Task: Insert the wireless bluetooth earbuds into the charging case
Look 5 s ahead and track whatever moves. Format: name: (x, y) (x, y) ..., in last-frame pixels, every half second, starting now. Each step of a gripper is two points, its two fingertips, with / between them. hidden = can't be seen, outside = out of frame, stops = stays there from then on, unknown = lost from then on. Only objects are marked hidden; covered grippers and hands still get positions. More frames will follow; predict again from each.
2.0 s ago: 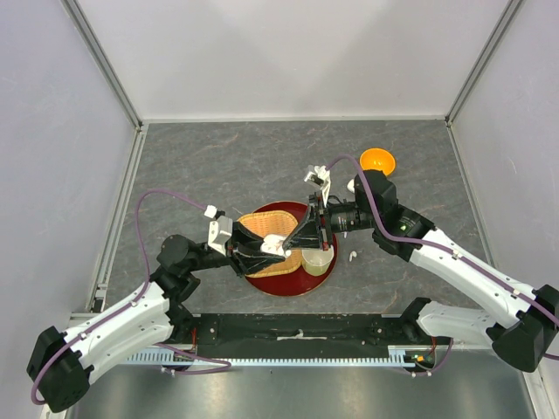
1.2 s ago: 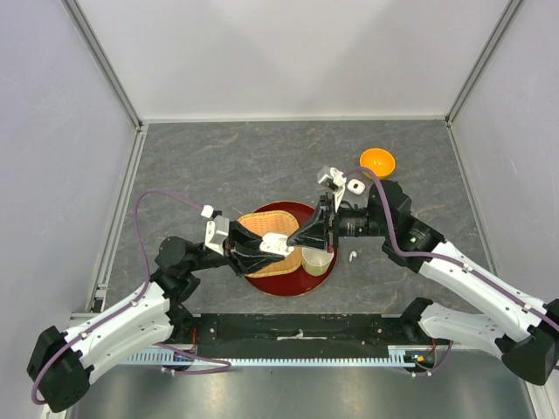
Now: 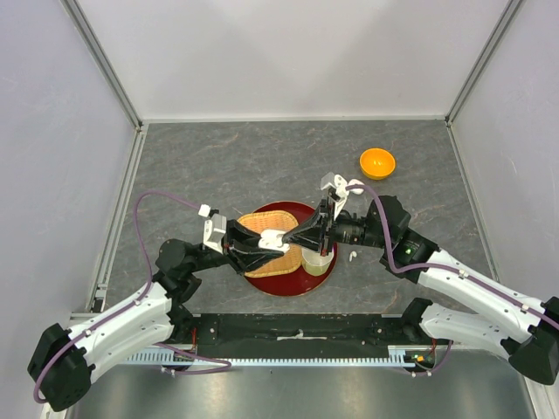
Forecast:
white oval charging case: (273, 240) (273, 241) (272, 240) (272, 239) (271, 240) (270, 241) (271, 243) (273, 244) (276, 246) (276, 215) (268, 179)
robot's left gripper: (282, 244)/(283, 252) (282, 245)/(282, 253) (281, 244)/(282, 251) (281, 243)/(282, 251) (281, 243)/(282, 251) (279, 244)/(280, 252) (279, 245)/(279, 254) (281, 246)/(282, 254) (284, 245)/(285, 253) (282, 219)/(286, 223) (269, 181)/(274, 181)
robot's right gripper: (284, 236)/(284, 236) (283, 238)/(283, 238) (282, 236)/(282, 236) (281, 238)/(281, 238) (280, 243)/(282, 239) (285, 250)/(289, 238) (292, 237)/(306, 216) (276, 225)/(294, 213) (274, 233)/(290, 220) (309, 209)/(335, 207) (330, 206)/(356, 208)

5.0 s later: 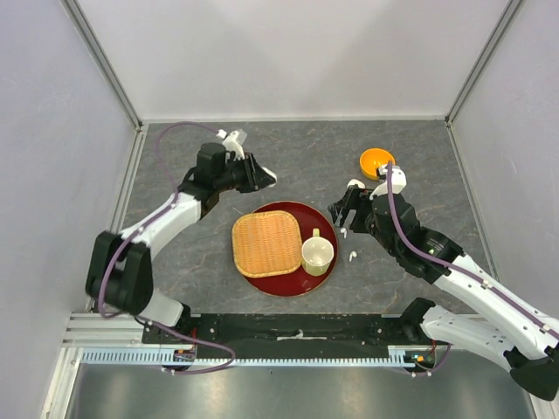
robot's left gripper: (270, 181)/(275, 180) (276, 180)/(280, 178) (271, 187)/(275, 185) (269, 189)/(274, 186) (254, 189)/(272, 181) (231, 186)/(253, 179) (218, 206)/(238, 204) (224, 215)/(243, 216) (225, 221)/(244, 223) stops
robot's right gripper: (330, 206)/(356, 208) (330, 208)/(356, 210) (328, 211)/(354, 212) (326, 213)/(352, 212) (325, 214)/(351, 213) (336, 207)/(363, 207) (346, 205)/(374, 205) (355, 188)/(378, 192) (344, 181)/(366, 187) (349, 183)/(369, 189) (356, 195)/(371, 201)

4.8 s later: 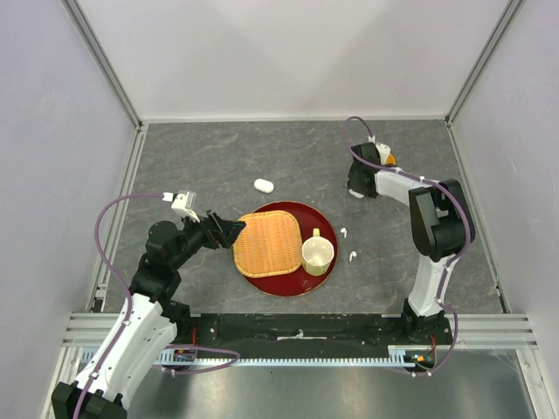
white squarish charging case: (356, 190) (355, 210) (355, 210) (355, 210) (355, 211) (355, 212) (355, 210) (342, 197) (326, 200) (316, 219) (311, 224)
robot's left gripper: (225, 220)/(244, 222) (225, 221)/(244, 223) (225, 223)/(243, 224) (227, 219)/(243, 225) (231, 219)/(246, 227) (230, 220)/(247, 228) (232, 222)/(249, 229) (234, 222)/(250, 228) (248, 211)/(260, 219) (275, 216)/(288, 226) (294, 215)/(307, 222)
robot's right gripper: (353, 187)/(368, 192) (348, 205)/(367, 214) (352, 197)/(378, 199) (353, 203)/(376, 198) (347, 211)/(367, 204) (350, 215)/(366, 209) (352, 214)/(364, 209) (345, 202)/(356, 197) (321, 213)/(328, 200) (317, 231)/(322, 216) (309, 234)/(315, 219)

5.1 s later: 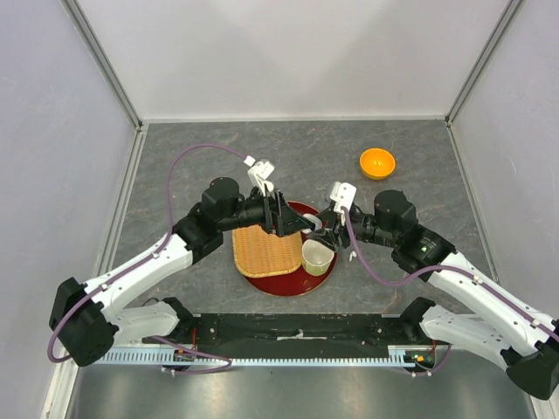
white squarish charging case: (311, 223) (311, 223) (311, 223) (286, 218) (269, 220) stops
robot's left gripper: (299, 217)/(311, 223) (311, 223)/(316, 225) (314, 224)/(317, 225) (295, 217)/(299, 220) (268, 217)/(272, 223) (271, 217)/(274, 224) (271, 216)/(275, 224) (271, 215)/(275, 222) (272, 214)/(277, 223) stops
robot's right gripper: (307, 234)/(313, 218) (306, 234)/(312, 218) (307, 233)/(314, 217) (303, 231)/(317, 208) (286, 213)/(302, 208) (274, 211)/(280, 224) (271, 212)/(275, 227) (269, 216)/(271, 226) stops

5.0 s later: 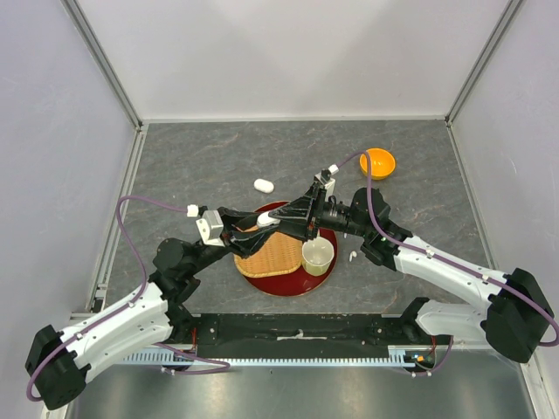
robot's left gripper: (274, 213)/(279, 224) (276, 215)/(279, 221) (276, 215)/(279, 221) (275, 213)/(280, 223) (275, 212)/(280, 222) (276, 214)/(279, 220) (276, 213)/(280, 220) (271, 218)/(275, 224) (269, 222)/(273, 229) (276, 225)/(279, 231) (278, 227)/(280, 234)
robot's right gripper: (270, 215)/(271, 225) (271, 214)/(271, 224) (271, 213)/(271, 223) (271, 213)/(271, 222) (271, 213)/(271, 222) (271, 213)/(270, 222) (271, 212)/(271, 222) (277, 211)/(284, 220) (282, 218)/(295, 212) (277, 229)/(291, 222) (275, 230)/(289, 224)

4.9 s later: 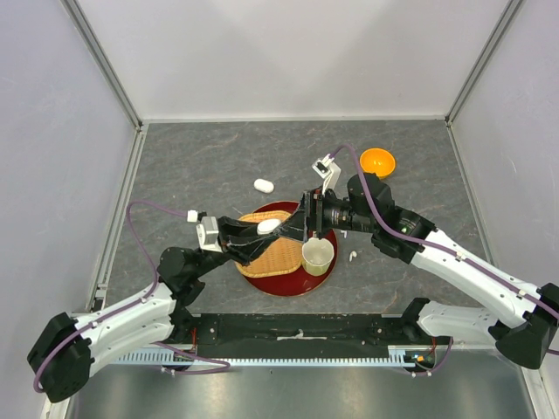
robot's left gripper: (278, 226)/(280, 233) (280, 234)/(282, 241) (275, 233)/(277, 240) (270, 235)/(272, 242) stops
robot's right gripper: (275, 229)/(289, 223) (273, 223)/(286, 218) (294, 202)/(309, 197) (362, 216)/(380, 225) (355, 231)/(373, 237) (348, 235)/(363, 238) (341, 229)/(356, 229) (340, 229)/(353, 229) stops

